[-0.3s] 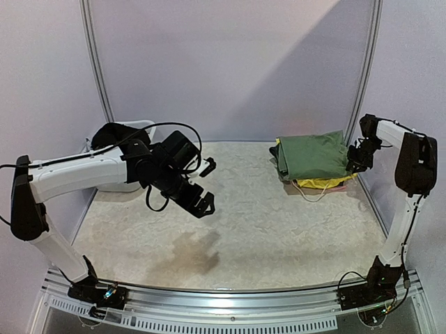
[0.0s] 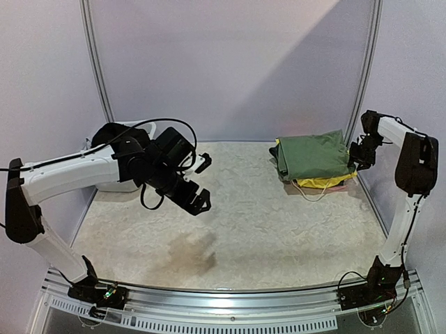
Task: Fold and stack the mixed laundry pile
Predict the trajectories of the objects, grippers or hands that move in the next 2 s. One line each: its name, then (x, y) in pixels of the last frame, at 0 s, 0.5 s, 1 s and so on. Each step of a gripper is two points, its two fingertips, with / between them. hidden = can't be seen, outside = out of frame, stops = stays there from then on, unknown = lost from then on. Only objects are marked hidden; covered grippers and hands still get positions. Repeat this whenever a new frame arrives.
robot's left gripper: (186, 193)/(209, 208) (182, 163)/(207, 179) (165, 126)/(194, 141) (132, 138)/(163, 151) (118, 163)/(149, 170)
robot's right gripper: (350, 165)/(358, 169) (361, 140)/(371, 145) (355, 104)/(370, 117) (356, 121)/(370, 137) (361, 139)/(372, 153)

